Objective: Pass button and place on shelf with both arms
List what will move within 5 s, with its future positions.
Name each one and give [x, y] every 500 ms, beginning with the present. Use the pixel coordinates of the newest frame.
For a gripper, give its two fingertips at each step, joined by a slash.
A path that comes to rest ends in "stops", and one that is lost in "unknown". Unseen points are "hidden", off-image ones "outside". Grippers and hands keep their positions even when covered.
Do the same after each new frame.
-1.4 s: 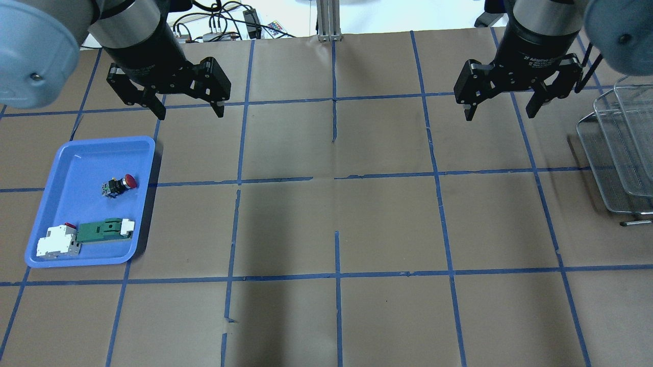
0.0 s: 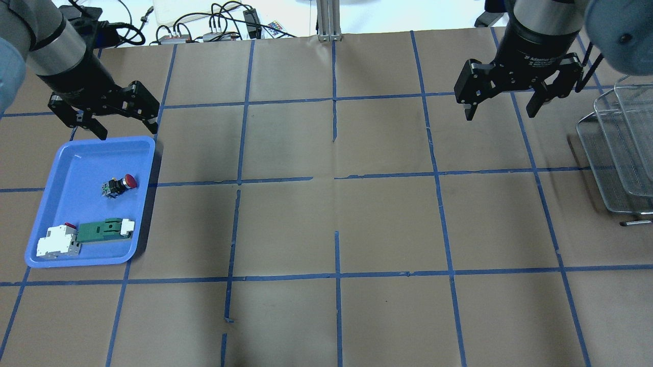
red push button: [118, 186] [118, 186] [118, 186] [118, 186] [118, 186] [121, 183] [127, 177] [133, 171] [198, 148] [269, 142] [339, 137]
robot's left gripper: [108, 136]/[155, 131] [102, 126]/[135, 141] [101, 140]/[116, 167] [112, 161]/[117, 189] [110, 173]/[115, 200] [113, 181]/[118, 204] [115, 185]/[117, 197] [130, 170]/[131, 183] [195, 146]/[193, 160] [286, 139]/[284, 155] [360, 135]/[358, 152]
robot's right gripper: [470, 116]/[527, 113] [470, 116]/[527, 113] [470, 116]/[527, 112] [471, 116]/[527, 112] [471, 115]/[528, 112] [471, 115]/[527, 112] [471, 115]/[528, 112] [471, 115]/[528, 111] [471, 115]/[527, 112] [473, 109]/[530, 104] [509, 108]/[561, 94]

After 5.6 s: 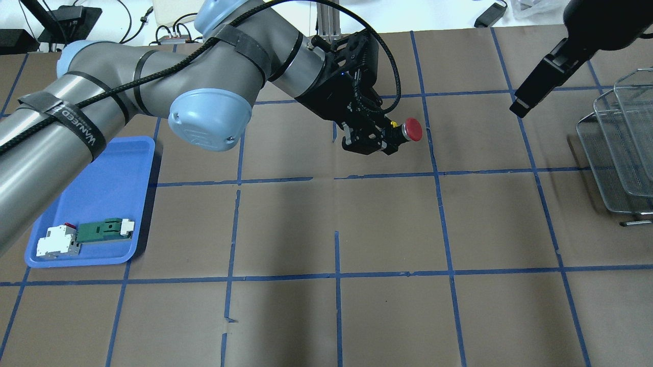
red push button: [399, 134] [404, 130] [410, 129] [417, 129] [422, 131] [425, 132] [430, 134] [434, 133] [435, 130] [436, 127] [457, 127]
robot's left gripper: [395, 133]/[395, 151] [399, 130]/[400, 148] [405, 129]/[406, 147] [414, 131]/[414, 149] [417, 131]/[417, 150] [420, 132]/[420, 151] [426, 135]/[426, 155] [429, 134]/[429, 154] [430, 133]/[431, 153] [429, 127]/[434, 155] [420, 112]/[428, 154]
robot's right gripper: [516, 111]/[553, 80] [521, 127]/[527, 80] [488, 128]/[480, 79] [458, 135]/[444, 84] [451, 149]/[437, 98] [449, 158]/[436, 107] [444, 157]/[434, 107] [440, 154]/[433, 110] [437, 144]/[433, 121] [437, 140]/[433, 117] [446, 140]/[442, 118]

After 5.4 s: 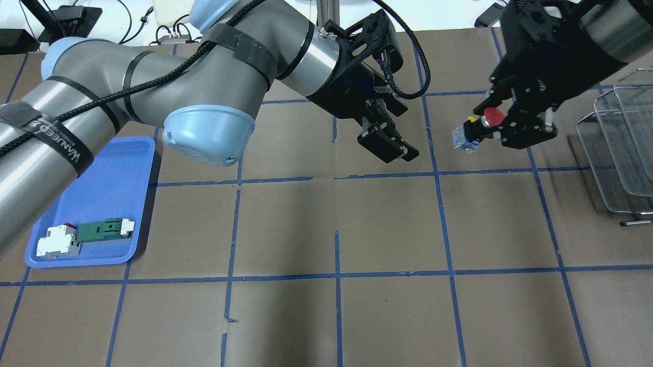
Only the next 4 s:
robot's left gripper: [388, 124]/[400, 163] [335, 143]/[353, 177] [263, 148]/[297, 175] [214, 148]/[263, 156] [187, 137]/[239, 139] [179, 133]/[231, 134] [179, 134]/[231, 135] [181, 135]/[232, 137] [182, 139]/[233, 143]
robot's right gripper: [523, 132]/[520, 110] [642, 112]/[642, 91] outside outside outside outside [578, 110]/[614, 77] [493, 106]/[545, 88] [464, 104]/[520, 101]

